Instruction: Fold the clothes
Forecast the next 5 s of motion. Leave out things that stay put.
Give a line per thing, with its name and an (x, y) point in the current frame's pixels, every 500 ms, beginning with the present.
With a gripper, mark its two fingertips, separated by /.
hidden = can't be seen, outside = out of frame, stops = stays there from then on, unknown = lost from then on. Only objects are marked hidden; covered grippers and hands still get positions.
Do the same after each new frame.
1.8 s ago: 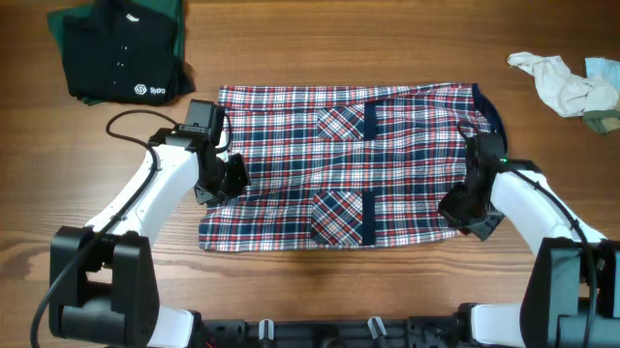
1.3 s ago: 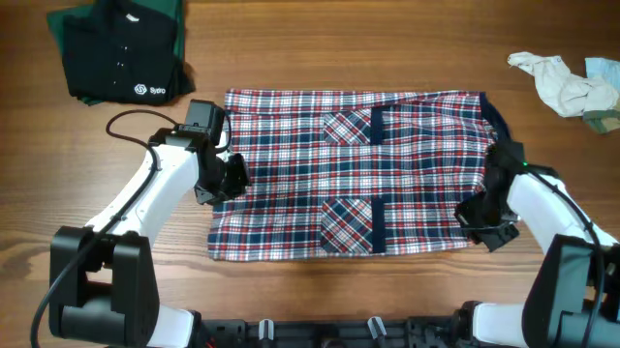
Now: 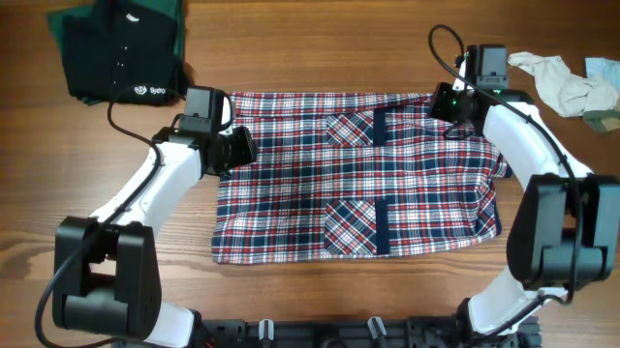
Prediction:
plaid sleeveless dress: (359, 175) (359, 175) (359, 175) (358, 174) (359, 174) (364, 175) (377, 178) stops
robot's left gripper: (238, 154)/(255, 149) (243, 151)/(251, 149) (243, 151)/(251, 149) (243, 152)/(250, 149) (242, 152)/(251, 149) (242, 152)/(252, 149) (264, 129)/(278, 128) (273, 126)/(290, 124) (264, 117)/(285, 111) (246, 99)/(266, 91) (255, 104)/(268, 99)
robot's right gripper: (440, 105)/(440, 105) (431, 105)/(431, 105) (423, 92)/(423, 92) (422, 85)/(422, 85) (447, 106)/(448, 106) (456, 166)/(457, 166) (444, 150)/(447, 151) (440, 152)/(444, 153) (428, 152)/(471, 164) (422, 145)/(464, 160) (421, 145)/(463, 160)

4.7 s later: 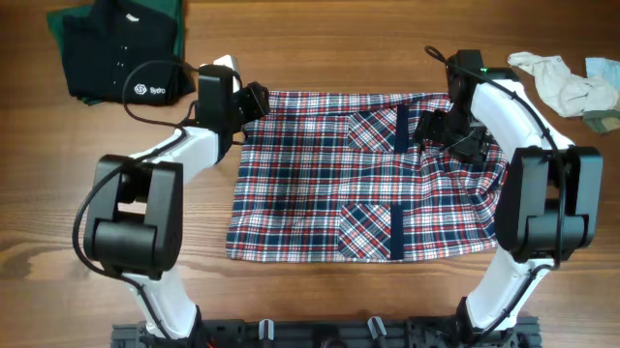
plaid sleeveless dress: (373, 177) (373, 177) (368, 169) (361, 168) (361, 168) (361, 168) (361, 168) (361, 168) (361, 167) (359, 159) (359, 157)
robot's left gripper: (248, 98)/(267, 91) (259, 102)/(266, 99) (262, 63)/(262, 63) (223, 61)/(232, 55) (258, 107)/(258, 107) (284, 118)/(285, 118) (283, 118)/(286, 118) (283, 119)/(286, 119) (282, 119)/(286, 119) (282, 120)/(286, 119) (280, 74)/(298, 75)
robot's right gripper: (421, 145)/(463, 160) (420, 144)/(462, 159) (419, 141)/(461, 156) (401, 132)/(442, 145) (367, 81)/(368, 81) (357, 84)/(357, 84) (361, 106)/(361, 106) (359, 103)/(359, 103) (362, 86)/(362, 86) (357, 67)/(358, 67) (330, 69)/(362, 68)

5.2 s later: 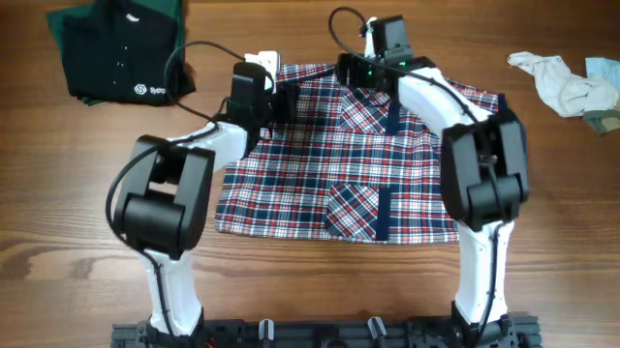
plaid sleeveless dress: (359, 157) (359, 157) (359, 157) (359, 157) (357, 160) (355, 165) (351, 166) stops
robot's left gripper: (282, 88)/(299, 89) (289, 84)/(297, 84) (276, 88)/(289, 88) (258, 167)/(266, 166) (260, 194)/(260, 194) (253, 221)/(253, 221) (241, 191)/(256, 185) (249, 96)/(268, 88) (234, 93)/(249, 78) (245, 80)/(251, 73) (247, 58)/(247, 58)
robot's right gripper: (340, 66)/(378, 66) (362, 89)/(405, 91) (379, 114)/(424, 122) (388, 140)/(432, 149) (387, 137)/(431, 147) (390, 144)/(434, 153) (389, 142)/(433, 151) (382, 138)/(425, 148) stops

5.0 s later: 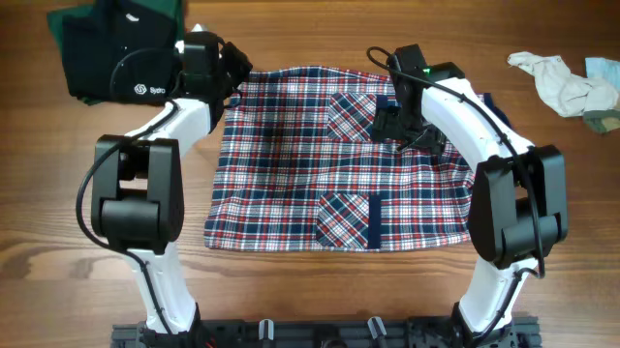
plaid sleeveless dress: (348, 162) (348, 162) (348, 162) (348, 162) (341, 155) (339, 153) (339, 153) (338, 153) (328, 151) (319, 149) (313, 148)
robot's left gripper: (246, 56)/(246, 56) (254, 73)/(254, 73) (268, 76)/(268, 76) (271, 68)/(271, 68) (240, 65)/(246, 64) (200, 57)/(223, 52) (265, 137)/(265, 137) (272, 143)/(273, 143) (243, 135)/(245, 135) (234, 135)/(236, 134) (233, 135)/(236, 134)
robot's right gripper: (381, 139)/(425, 149) (378, 135)/(422, 145) (378, 138)/(421, 147) (378, 138)/(421, 147) (378, 138)/(421, 147) (382, 133)/(425, 142) (405, 152)/(445, 163) (429, 160)/(473, 173) (480, 140)/(521, 165) (444, 171)/(481, 195) (440, 184)/(481, 205)

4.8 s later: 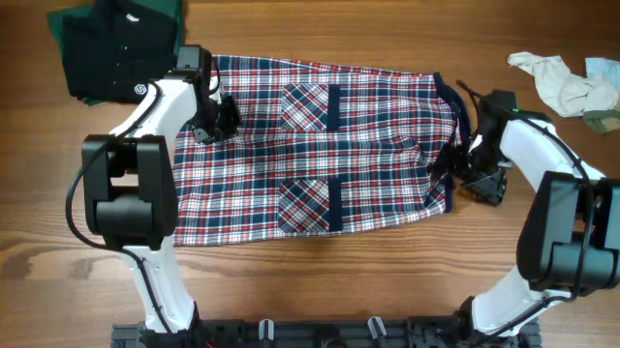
robot's left gripper: (233, 135)/(236, 134) (233, 135)/(236, 134) (233, 135)/(236, 134) (233, 136)/(234, 135) (220, 165)/(228, 162) (217, 152)/(222, 151) (242, 199)/(248, 197) (248, 201)/(254, 198) stops
robot's right gripper: (435, 179)/(474, 200) (445, 188)/(485, 211) (470, 194)/(503, 227) (495, 193)/(525, 231) (500, 161)/(534, 196) (460, 129)/(472, 135) (440, 143)/(480, 157) (451, 144)/(473, 153) (458, 146)/(462, 148) (487, 110)/(487, 110) (509, 76)/(511, 78)

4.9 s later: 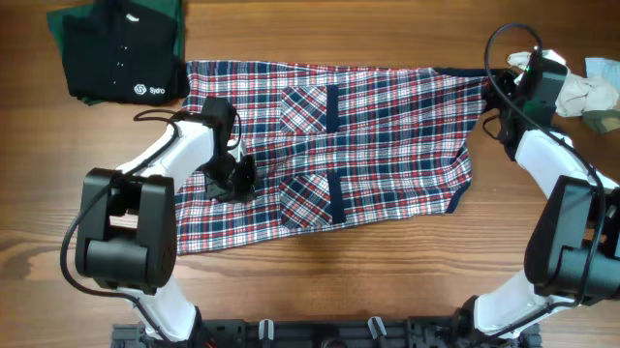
plaid sleeveless dress: (320, 147) (322, 147) (323, 147) (323, 147) (326, 148) (331, 149) (334, 153) stops
robot's left gripper: (248, 199)/(255, 197) (248, 199)/(255, 197) (248, 199)/(255, 197) (248, 198)/(256, 196) (248, 198)/(257, 195) (249, 198)/(258, 195) (249, 197)/(258, 194) (250, 185)/(259, 182) stops
robot's right gripper: (505, 78)/(506, 78) (501, 94)/(541, 118) (459, 157)/(497, 184) (447, 176)/(474, 197) (463, 184)/(463, 184) (487, 199)/(487, 199) (483, 195)/(518, 228) (450, 122)/(486, 139) (479, 154)/(517, 181) (511, 165)/(512, 166) (487, 162)/(487, 162)

